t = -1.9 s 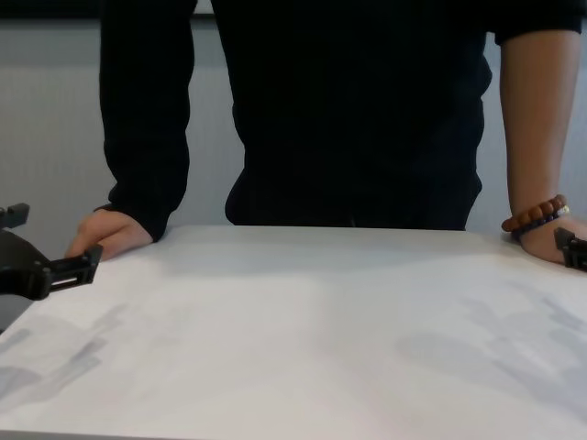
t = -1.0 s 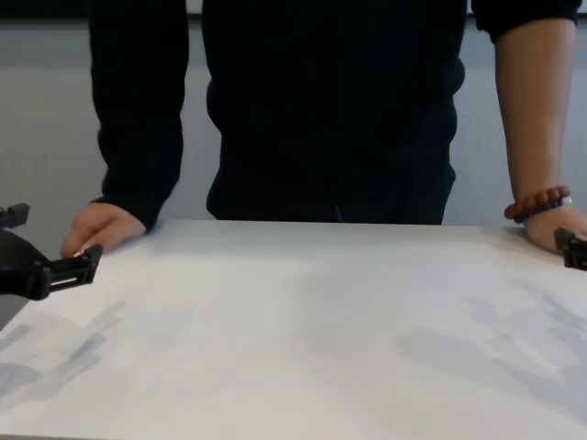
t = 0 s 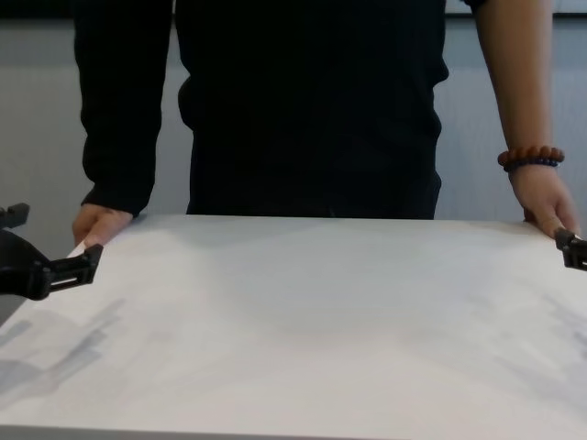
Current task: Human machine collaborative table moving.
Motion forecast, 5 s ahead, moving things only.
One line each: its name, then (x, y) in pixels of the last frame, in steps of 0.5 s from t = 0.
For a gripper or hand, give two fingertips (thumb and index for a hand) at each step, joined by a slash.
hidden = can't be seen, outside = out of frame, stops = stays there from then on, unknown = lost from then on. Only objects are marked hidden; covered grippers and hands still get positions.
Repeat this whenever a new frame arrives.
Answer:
left gripper: (27, 206)/(99, 247) (18, 243)/(61, 302) (9, 279)/(23, 357) (4, 301)/(0, 390) outside outside outside (16, 412)/(37, 438) (28, 408)/(48, 438) (48, 415)/(63, 438) (57, 403)/(72, 438)
right gripper: (585, 188)/(558, 230) (585, 220)/(550, 268) (585, 251)/(541, 306) (585, 292)/(524, 357) (574, 341)/(511, 415) (563, 379)/(525, 438) (571, 370)/(545, 438) (573, 355)/(549, 438) (573, 361)/(550, 438) (576, 366)/(551, 438) (575, 368)/(551, 438)
hand on the right: (559, 237)/(578, 238) (561, 239)/(579, 240) (562, 241)/(581, 242) (561, 241)/(580, 241) (556, 237)/(575, 237) (551, 233)/(570, 232) (549, 230)/(567, 230) (548, 230)/(566, 230) (551, 233)/(569, 232) (554, 237)/(574, 236) (557, 239)/(577, 239)

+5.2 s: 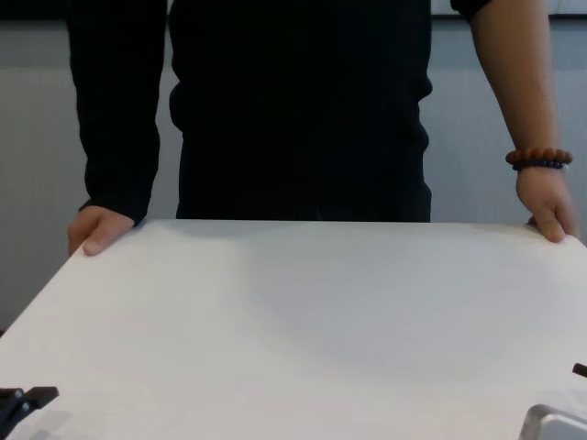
left gripper: (58, 391)/(73, 438) (78, 369)/(92, 438) (78, 363)/(92, 438) (78, 364)/(92, 438) (79, 367)/(93, 438) (80, 368)/(94, 438) (80, 369)/(95, 438) (81, 370)/(95, 438) (82, 370)/(95, 438) (85, 378)/(95, 438) (88, 386)/(94, 438)
right gripper: (574, 368)/(550, 438) (577, 366)/(553, 438) (577, 369)/(555, 438) (567, 375)/(550, 438) (550, 366)/(540, 438) (541, 365)/(535, 438) (543, 365)/(536, 438) (546, 365)/(538, 438) (549, 366)/(541, 438) (548, 374)/(541, 438) (546, 385)/(540, 438)
hand on the left: (88, 253)/(72, 258) (89, 253)/(72, 257) (93, 249)/(78, 253) (92, 250)/(75, 254) (86, 248)/(71, 253) (104, 237)/(99, 237) (110, 234)/(105, 232) (113, 233)/(104, 232) (115, 232)/(102, 231) (124, 231)/(117, 231) (135, 230)/(136, 231)

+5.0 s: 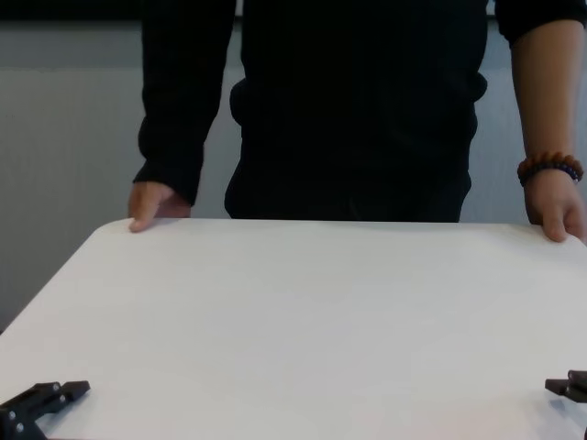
white table: (313, 327) (313, 327) (313, 327) (313, 327) (313, 326) (312, 324) (309, 318) (308, 312) (310, 305) (311, 298) (313, 290)
left gripper: (88, 386)/(94, 438) (89, 387)/(94, 423) (89, 388)/(94, 418) (89, 389)/(94, 417) (94, 389)/(99, 417) (113, 385)/(117, 413) (123, 376)/(127, 404) (130, 373)/(135, 399) (142, 359)/(146, 385) (153, 345)/(157, 370) (163, 334)/(167, 358)
right gripper: (546, 384)/(540, 438) (545, 395)/(541, 429) (545, 397)/(541, 426) (545, 396)/(541, 425) (544, 394)/(540, 422) (533, 388)/(529, 416) (518, 373)/(515, 402) (511, 367)/(509, 394) (506, 357)/(503, 384) (500, 348)/(498, 374) (494, 339)/(491, 365)
hand on the left: (134, 230)/(134, 231) (149, 228)/(157, 231) (155, 227)/(165, 231) (162, 229)/(174, 232) (167, 218)/(181, 231) (176, 215)/(185, 230) (173, 211)/(183, 226) (172, 208)/(182, 222) (174, 202)/(183, 216) (176, 196)/(184, 210) (181, 193)/(187, 207)
hand on the right: (559, 240)/(583, 242) (584, 249)/(585, 247) (585, 252)/(585, 251) (585, 256)/(585, 256) (585, 262)/(585, 262) (585, 265)/(585, 263) (585, 261)/(585, 261) (585, 260)/(585, 260) (585, 258)/(585, 258) (585, 255)/(585, 256) (585, 252)/(585, 253)

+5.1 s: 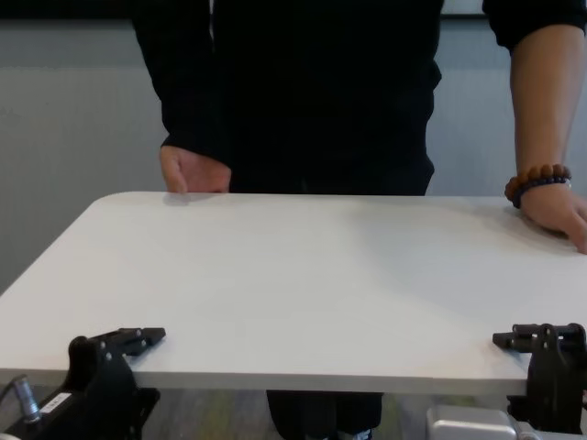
white table: (313, 289) (321, 280) (324, 270) (327, 261) (331, 258) stops
left gripper: (164, 333)/(168, 357) (180, 318)/(182, 341) (189, 304)/(192, 326) (197, 293)/(199, 315) (206, 290)/(208, 312) (213, 295)/(215, 317) (219, 300)/(221, 322) (219, 300)/(221, 322) (218, 300)/(220, 322) (218, 299)/(220, 324) (217, 291)/(223, 330)
right gripper: (493, 338)/(491, 364) (499, 329)/(496, 354) (494, 322)/(491, 353) (486, 315)/(483, 354) (483, 316)/(480, 356) (479, 323)/(476, 363) (476, 329)/(473, 368) (475, 330)/(472, 369) (475, 331)/(472, 370) (474, 332)/(471, 374) (474, 331)/(471, 386)
hand on the left: (182, 192)/(187, 206) (193, 186)/(199, 202) (198, 179)/(205, 195) (202, 174)/(208, 188) (206, 171)/(210, 186) (208, 173)/(209, 187) (210, 175)/(208, 188) (211, 177)/(205, 186) (212, 180)/(201, 185) stops
hand on the right: (585, 251)/(585, 253) (585, 246)/(585, 249) (584, 242)/(585, 245) (580, 237)/(585, 240) (577, 235)/(585, 239) (574, 234)/(585, 239) (572, 234)/(585, 240) (570, 235)/(585, 242) stops

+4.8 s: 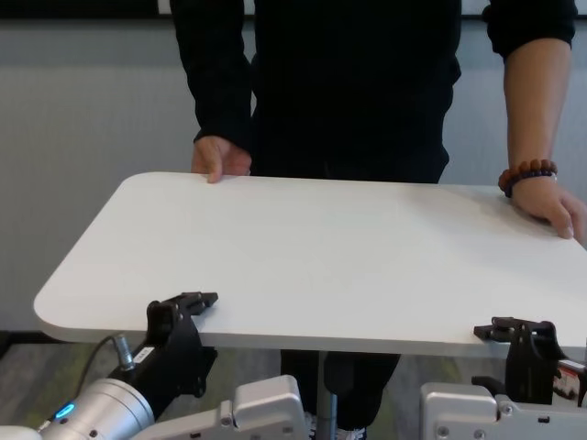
left gripper: (217, 296)/(221, 327) (216, 279)/(226, 337) (212, 269)/(231, 342) (211, 268)/(231, 342) (211, 268)/(231, 342) (211, 268)/(230, 342) (211, 268)/(230, 342) (214, 269)/(232, 343) (207, 284)/(222, 360) (190, 300)/(204, 379) (175, 263)/(207, 346)
right gripper: (474, 331)/(471, 380) (473, 330)/(471, 400) (476, 329)/(471, 411) (476, 327)/(471, 411) (475, 326)/(471, 409) (475, 324)/(470, 408) (473, 324)/(469, 408) (469, 323)/(465, 410) (469, 330)/(463, 422) (453, 339)/(445, 436) (434, 332)/(423, 431)
hand on the right: (568, 236)/(583, 244) (569, 236)/(585, 245) (563, 233)/(577, 239) (561, 231)/(574, 238) (560, 230)/(574, 236) (561, 231)/(575, 236) (561, 231)/(575, 236) (557, 229)/(570, 235) stops

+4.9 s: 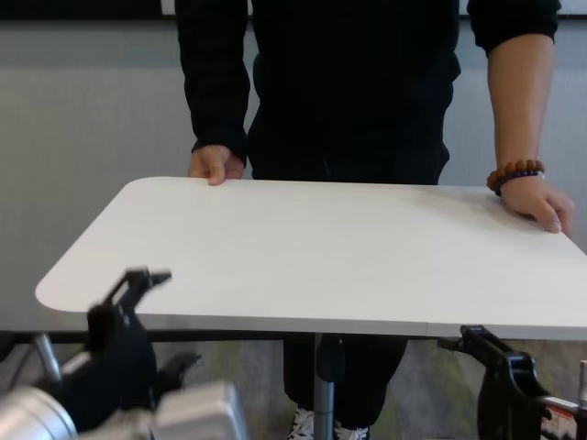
left gripper: (171, 275)/(199, 357) (185, 235)/(226, 322) (172, 226)/(221, 312) (169, 203)/(224, 286) (177, 174)/(235, 257) (180, 167)/(238, 246) (179, 162)/(238, 238) (173, 172)/(230, 248) (177, 185)/(232, 262) stops
right gripper: (438, 343)/(427, 438) (425, 306)/(414, 410) (415, 288)/(393, 394) (427, 252)/(393, 355) (448, 186)/(394, 282) (443, 168)/(389, 263) (441, 155)/(386, 248) (449, 160)/(393, 249) (455, 157)/(399, 246) (455, 152)/(398, 242) (455, 148)/(397, 239)
hand on the left: (214, 183)/(195, 186) (213, 183)/(194, 186) (213, 183)/(194, 186) (212, 183)/(194, 186) (213, 183)/(194, 186) (213, 183)/(193, 186) (213, 183)/(193, 186) (214, 183)/(193, 186) (205, 183)/(184, 187) (163, 187)/(142, 191) (138, 190)/(117, 193)

